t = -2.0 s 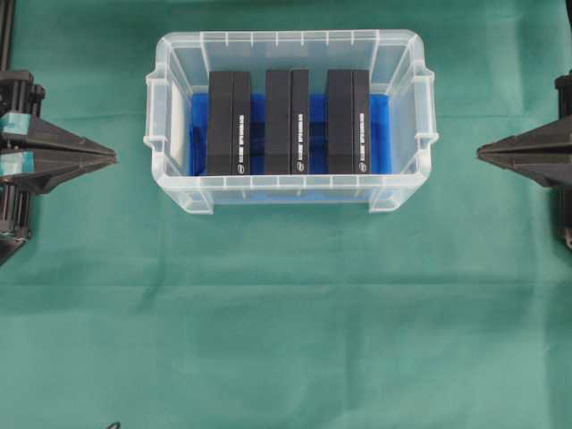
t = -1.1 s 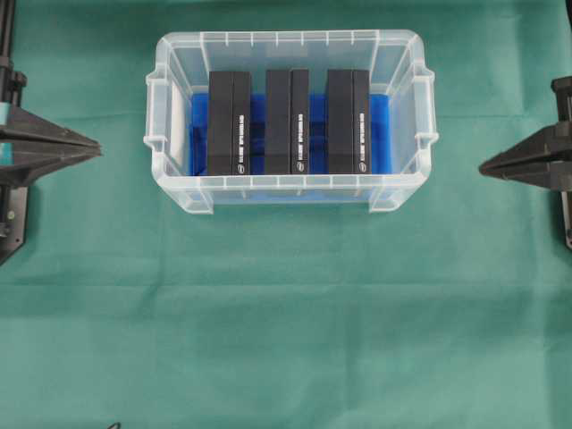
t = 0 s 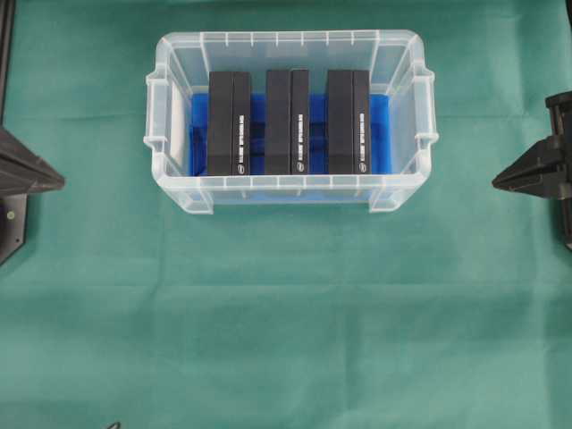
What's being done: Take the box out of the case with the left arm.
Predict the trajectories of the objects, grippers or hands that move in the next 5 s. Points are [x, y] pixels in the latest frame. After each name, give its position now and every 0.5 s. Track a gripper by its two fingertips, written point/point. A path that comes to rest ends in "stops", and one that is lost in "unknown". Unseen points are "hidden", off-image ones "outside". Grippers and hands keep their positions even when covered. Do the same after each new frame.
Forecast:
left gripper: [64, 187]/[64, 179] [32, 202]/[32, 195] [4, 210]/[7, 202] outside outside outside [0, 104]/[49, 104] [13, 105]/[73, 107] [74, 98]/[145, 100] [171, 94]/[253, 95] [225, 97]/[306, 99]
right gripper: [492, 181]/[492, 186] [495, 182]/[495, 187] [495, 182]/[495, 187] [495, 182]/[495, 187] [497, 181]/[497, 185] [502, 178]/[502, 182] [507, 175]/[507, 179] [507, 175]/[507, 179] [509, 175]/[509, 179] [515, 175]/[515, 179] [519, 176]/[519, 180]

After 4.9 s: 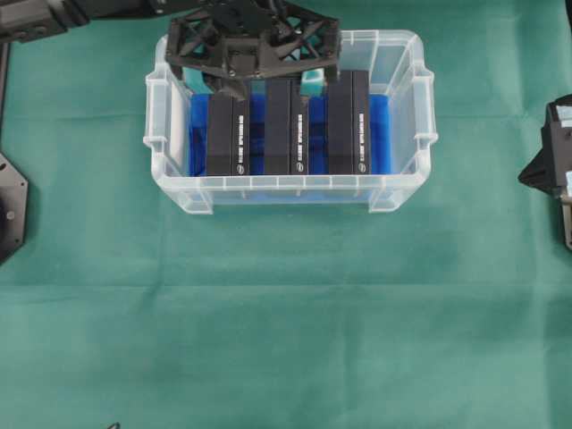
left gripper: [223, 97]/[305, 98] [232, 98]/[314, 100] [239, 99]/[319, 102] [241, 99]/[320, 103] [242, 107]/[318, 111] [243, 115]/[315, 119] [244, 120]/[314, 123] [244, 125]/[313, 128] [245, 130]/[313, 132] [251, 132]/[312, 133] [260, 131]/[308, 131]

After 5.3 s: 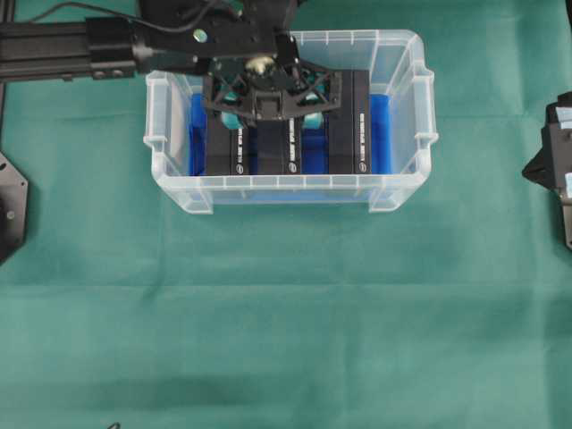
black camera box: [280, 122] [289, 111] [278, 74] [270, 62] [273, 63] [280, 77] [291, 152] [294, 247] [294, 304] [293, 313] [284, 312]
left gripper: [255, 129]/[303, 129] [262, 103]/[316, 104] [247, 61]/[307, 61] [238, 50]/[300, 50] [240, 50]/[303, 50] [247, 64]/[310, 64] [259, 140]/[322, 141] [261, 239]/[325, 244] [259, 297]/[323, 302] [260, 309]/[321, 315] [257, 311]/[311, 317]
right gripper: [522, 171]/[522, 175] [522, 167]/[522, 171] [523, 163]/[523, 166] stops

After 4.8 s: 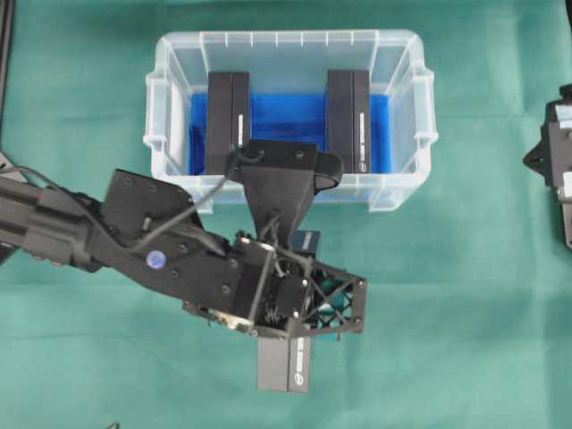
left gripper: [258, 311]/[315, 317] [256, 310]/[305, 316] [257, 312]/[306, 318] [252, 301]/[314, 308] [246, 290]/[322, 297] [240, 279]/[328, 286] [212, 270]/[301, 280] [99, 271]/[185, 282] [50, 215]/[128, 224] [10, 164]/[81, 171] [6, 134]/[75, 140]

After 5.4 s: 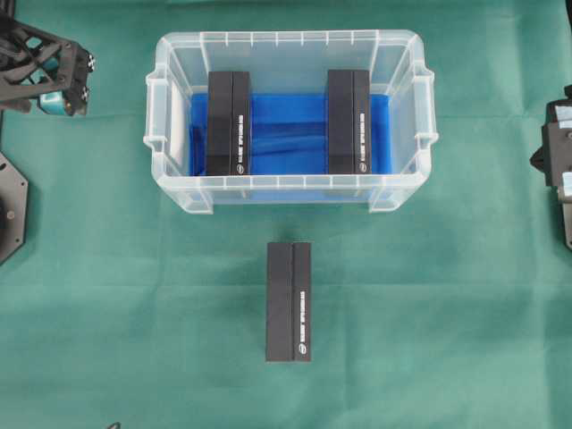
left gripper: [4, 109]/[70, 114] [73, 105]/[143, 111] [142, 101]/[216, 108] [182, 101]/[258, 110] [183, 106]/[258, 115] [184, 108]/[259, 116] [184, 110]/[259, 118] [184, 113]/[256, 122] [186, 122]/[255, 131] [189, 130]/[256, 138] [191, 136]/[256, 144]

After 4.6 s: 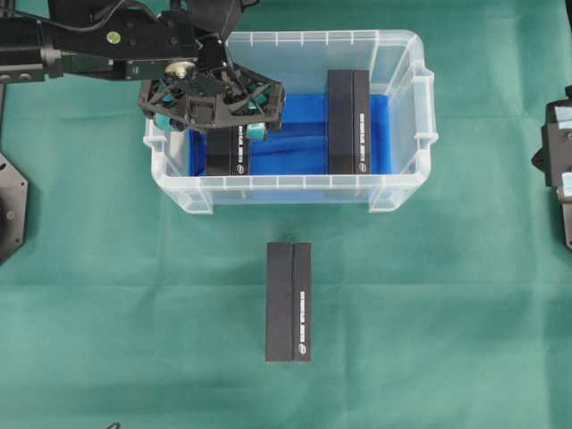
black camera box: [229, 125] [230, 126] [230, 127] [227, 127] [226, 126] [222, 122] [201, 110] [186, 99] [190, 97] stops
left gripper: [189, 131]/[256, 139] [191, 137]/[256, 145] [190, 138]/[254, 146] [198, 139]/[249, 145] [200, 138]/[248, 143] [193, 119]/[244, 124] [165, 91]/[221, 97] [148, 73]/[207, 78] [151, 71]/[209, 77] stops

